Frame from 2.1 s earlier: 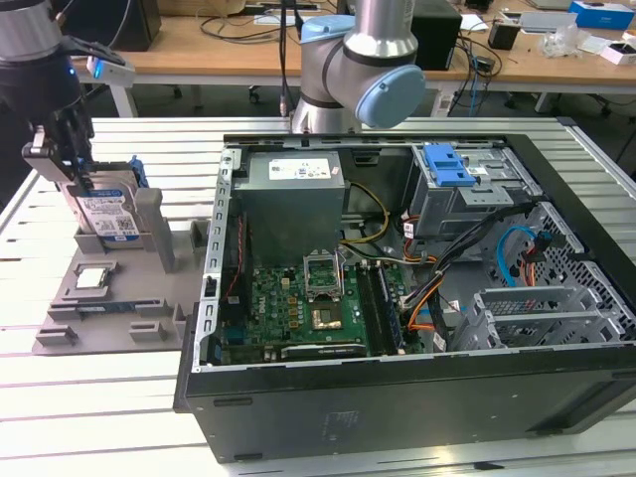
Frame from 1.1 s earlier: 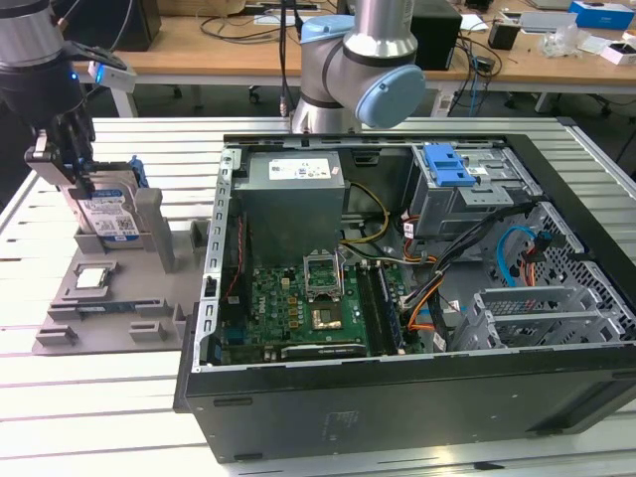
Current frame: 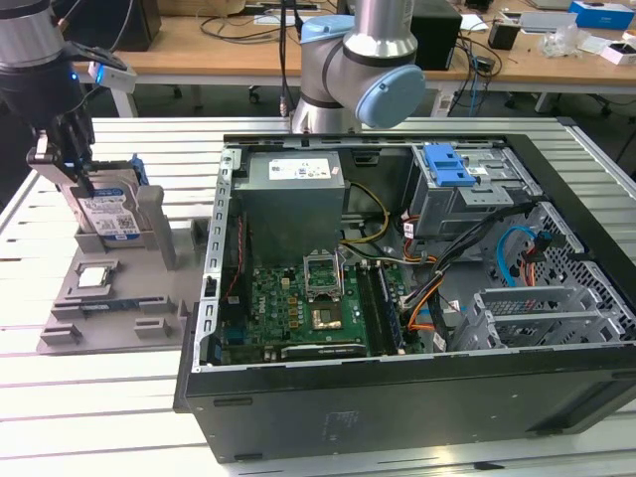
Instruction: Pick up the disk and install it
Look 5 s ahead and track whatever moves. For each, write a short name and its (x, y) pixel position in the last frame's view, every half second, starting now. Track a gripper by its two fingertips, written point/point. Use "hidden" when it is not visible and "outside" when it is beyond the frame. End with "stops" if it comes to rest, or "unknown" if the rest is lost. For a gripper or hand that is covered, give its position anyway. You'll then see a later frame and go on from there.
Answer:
hard drive in blue caddy: (108, 205) (108, 205) (108, 205) (108, 204) (107, 202) (105, 195) (102, 188) (99, 183) (96, 176) (90, 157) (85, 143)
black two-finger gripper: (82, 197)/(87, 186) (82, 197)/(87, 186) (82, 197)/(87, 186) (82, 196)/(87, 185) (81, 195)/(86, 184) (78, 187)/(83, 176) (75, 180)/(80, 169) (72, 174)/(77, 163) (68, 166)/(73, 155) (58, 144)/(63, 134) (50, 127)/(56, 117)

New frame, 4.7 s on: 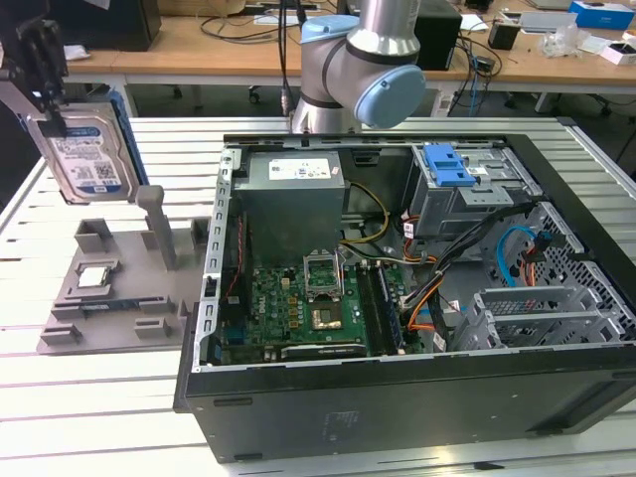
hard drive in blue caddy: (87, 150) (83, 138) (79, 126) (75, 115) (71, 103) (67, 91) (63, 81) (60, 71) (56, 62) (53, 51) (49, 39)
black two-finger gripper: (54, 135)/(60, 125) (47, 122)/(53, 112) (41, 109)/(47, 99) (36, 97)/(42, 87) (30, 84)/(36, 75) (24, 72)/(31, 63) (19, 60)/(26, 51) (14, 50)/(21, 41) (9, 39)/(16, 31) outside outside

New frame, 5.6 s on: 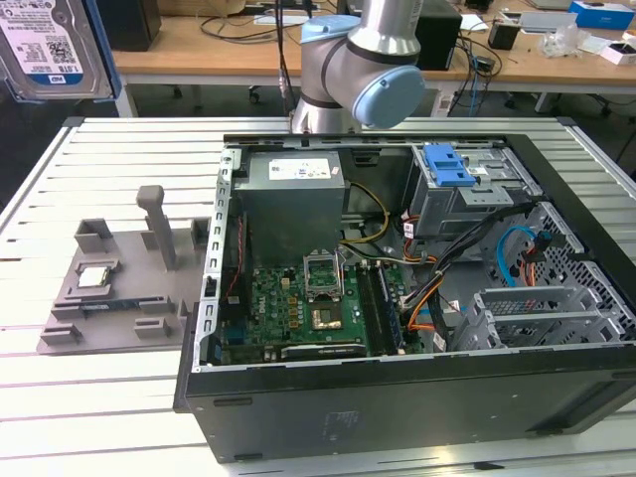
hard drive in blue caddy: (45, 26) (72, 26) (100, 26) (128, 26) (156, 26) (184, 26) (212, 26) (240, 27) (269, 27) (302, 27) (336, 28)

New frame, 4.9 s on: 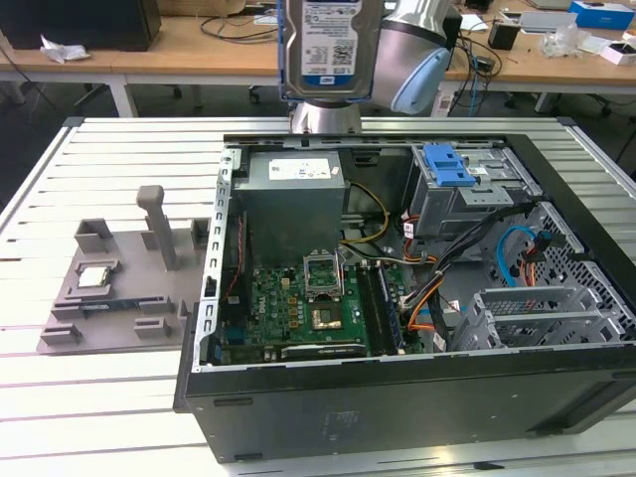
hard drive in blue caddy: (330, 28) (360, 28) (379, 30) (382, 34) (384, 37) (387, 42) (392, 51) (395, 58) (398, 67) (400, 73) (403, 78)
black two-finger gripper: outside outside outside outside outside (374, 14)/(373, 6) (379, 23)/(377, 14) (381, 29)/(379, 20) (384, 37)/(382, 27) (386, 43)/(384, 33) (388, 49)/(385, 39)

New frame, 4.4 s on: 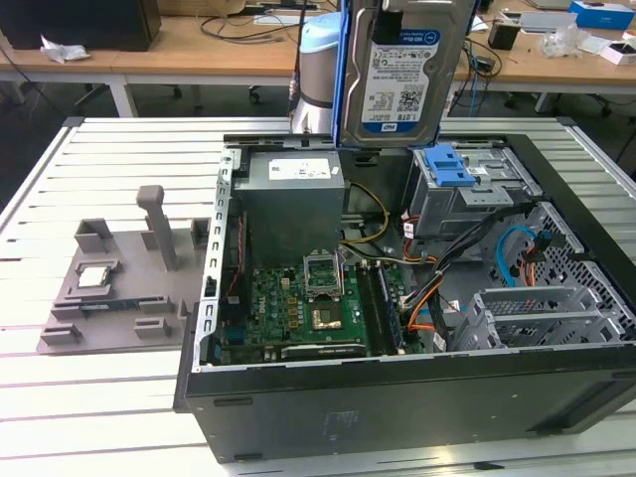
hard drive in blue caddy: (399, 72) (402, 77) (408, 92) (416, 113) (422, 125) (427, 136) (432, 147) (435, 157) (439, 165) (442, 173) (444, 181)
black two-finger gripper: (386, 42)/(384, 32) (388, 47)/(385, 37) (393, 64)/(390, 53) (400, 87)/(397, 76) (405, 100)/(402, 87) (410, 113)/(407, 99) (415, 125)/(411, 111) (418, 136)/(414, 121) (422, 144)/(418, 129) (424, 153)/(420, 137) (427, 162)/(422, 146)

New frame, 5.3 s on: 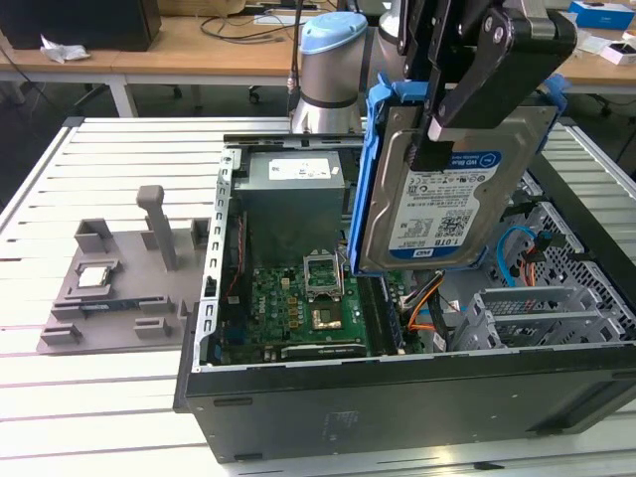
hard drive in blue caddy: (445, 186) (449, 196) (453, 204) (456, 212) (468, 215) (479, 218) (491, 220) (502, 223) (516, 227) (533, 230) (549, 234)
black two-finger gripper: (428, 168)/(423, 151) (432, 179)/(427, 162) (435, 189)/(430, 171) (437, 199)/(432, 180) (450, 202)/(444, 183) (463, 206)/(457, 187) (475, 210)/(469, 190) (488, 213)/(481, 193) (504, 217)/(497, 197) (523, 221)/(515, 201) (543, 225)/(534, 205)

